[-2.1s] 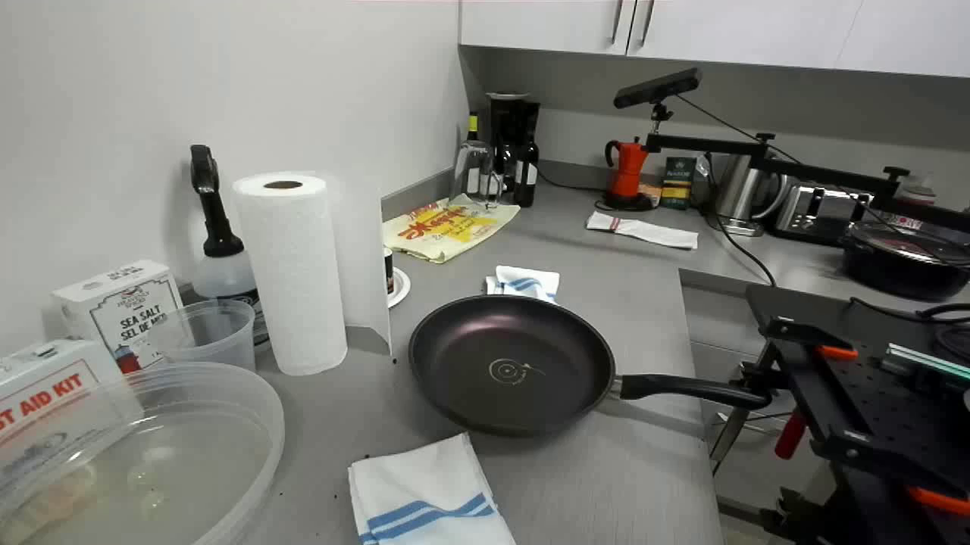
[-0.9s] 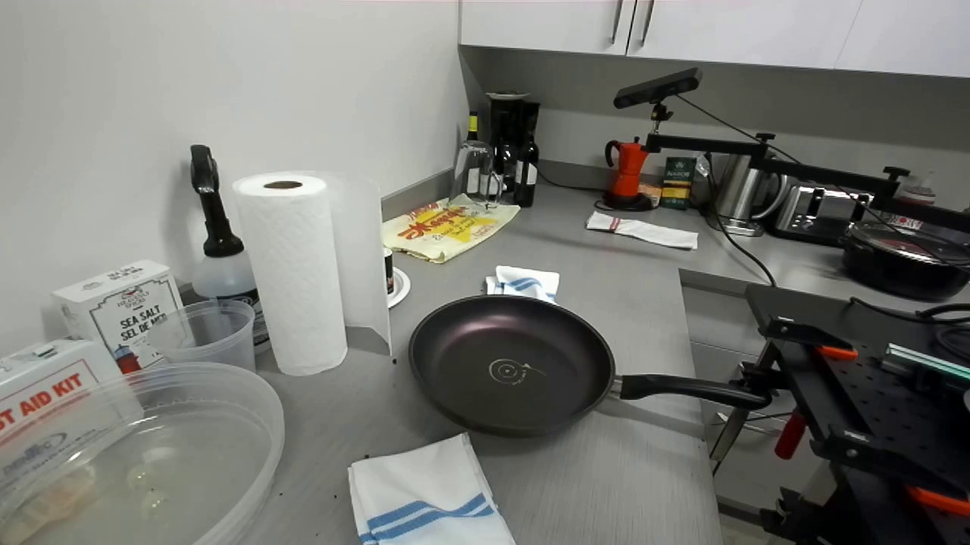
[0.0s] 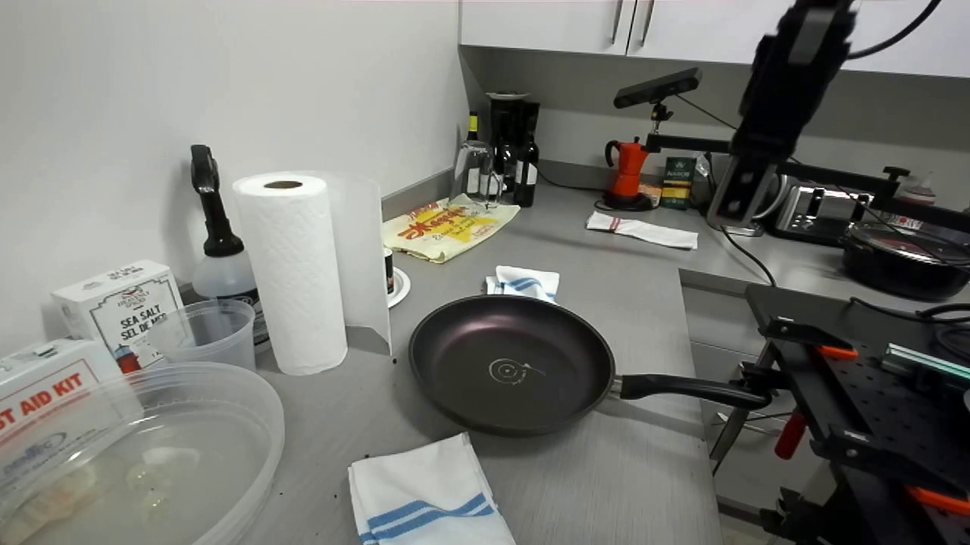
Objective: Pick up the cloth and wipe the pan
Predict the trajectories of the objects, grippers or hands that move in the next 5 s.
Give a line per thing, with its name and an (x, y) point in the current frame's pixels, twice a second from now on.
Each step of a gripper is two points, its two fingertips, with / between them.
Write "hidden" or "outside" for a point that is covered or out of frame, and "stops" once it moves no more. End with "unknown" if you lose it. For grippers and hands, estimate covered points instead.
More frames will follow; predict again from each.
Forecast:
gripper: (736, 178)/(721, 216) (634, 295)/(602, 359) (543, 368)/(489, 442) (497, 425)/(426, 504) (480, 447)/(400, 527) (479, 451)/(398, 532) (479, 448)/(397, 526) (483, 452)/(404, 521) (480, 460)/(418, 533) (467, 489)/outside (431, 498)/outside

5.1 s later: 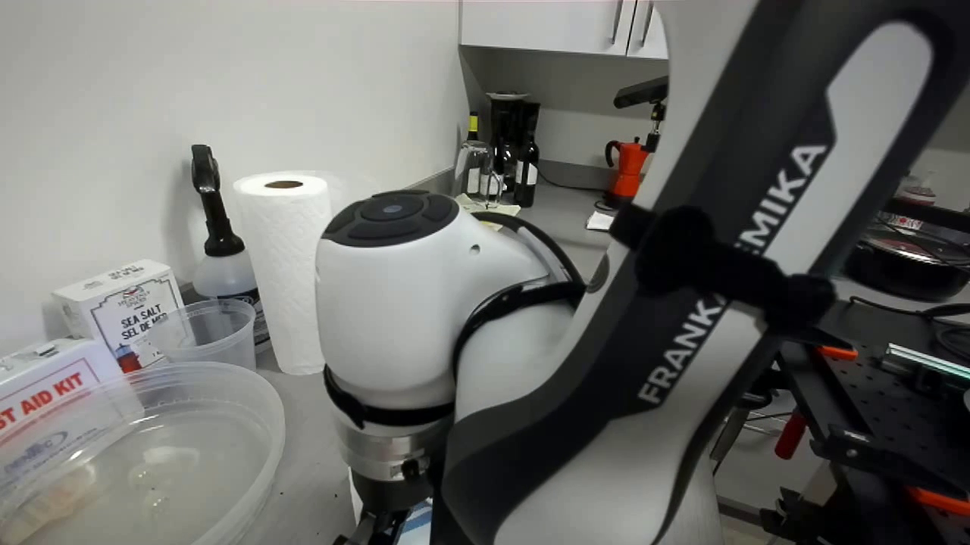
white cloth with blue stripes: (430, 509) (437, 509) (441, 507) (441, 506) (441, 506) (441, 508) (438, 513) (433, 519) (430, 511) (428, 497) (420, 472)
gripper: (424, 495)/outside (428, 475)/outside (441, 483)/outside (441, 473)/outside (464, 471)/(415, 539) (461, 485)/outside (450, 503)/outside (433, 517)/(424, 529) (436, 516)/(428, 527) (436, 499)/(428, 509) (416, 453)/(407, 462)

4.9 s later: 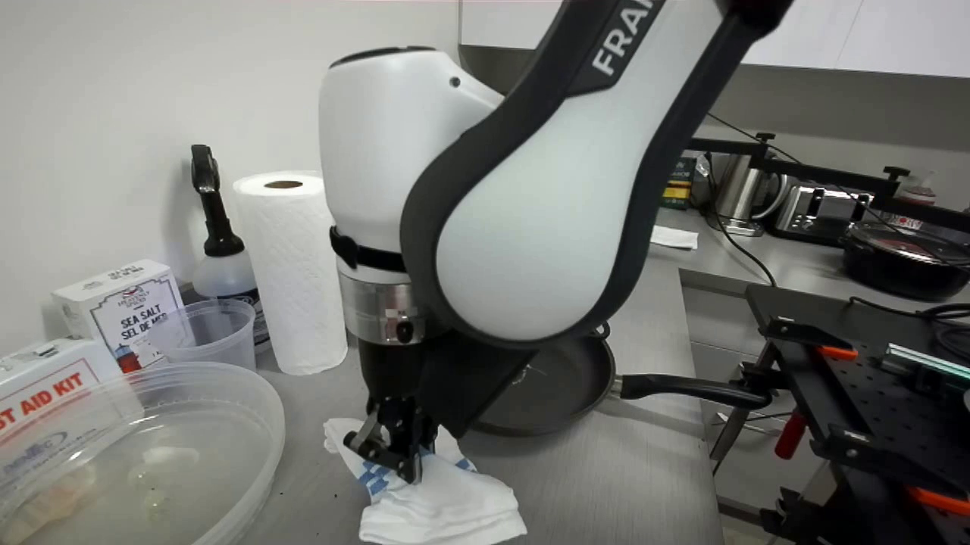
white cloth with blue stripes: (426, 486) (419, 426) (430, 382) (433, 358) (426, 339) (421, 315) (461, 336) (467, 369) (474, 403) (482, 396) (493, 385)
gripper: (422, 468)/(413, 477) (410, 404)/(400, 411) (427, 367)/(419, 371) (440, 347)/(433, 351) (426, 330)/(418, 332) (420, 305)/(413, 308) (458, 327)/(451, 330) (470, 387)/(463, 390) (472, 400)/(464, 403) (474, 393)/(466, 396) (495, 395)/(488, 399)

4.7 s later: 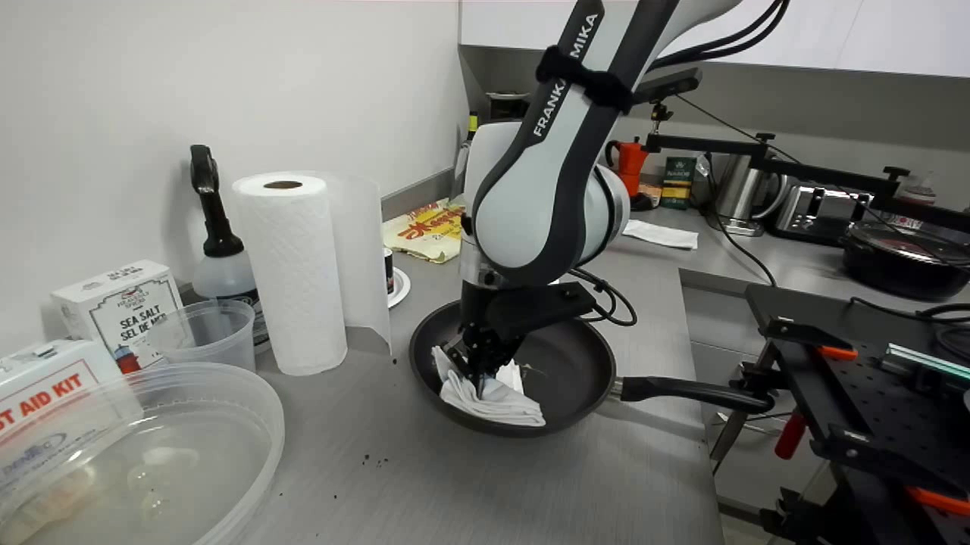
white cloth with blue stripes: (487, 391) (499, 380) (511, 369) (522, 357) (525, 339) (519, 320) (492, 314) (427, 334) (412, 446) (415, 517) (420, 534)
gripper: (483, 393)/(476, 396) (497, 394)/(490, 398) (508, 370)/(502, 374) (520, 351)/(514, 355) (526, 332)/(520, 336) (525, 305)/(519, 310) (494, 302)/(488, 306) (423, 301)/(415, 305) (407, 420)/(398, 429) (419, 520)/(410, 532) (429, 521)/(420, 532)

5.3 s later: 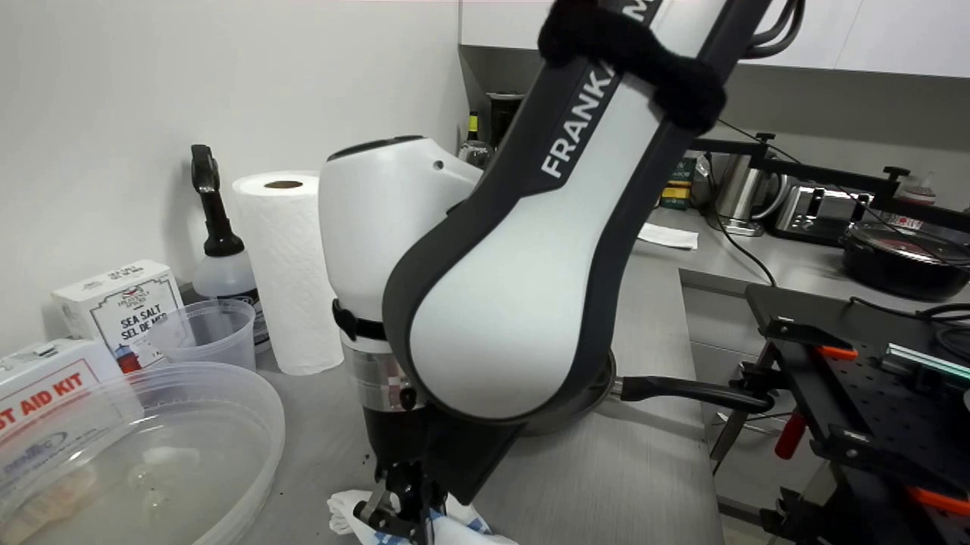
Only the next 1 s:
gripper: (434, 529)/(425, 540) (456, 516)/outside (473, 484)/outside

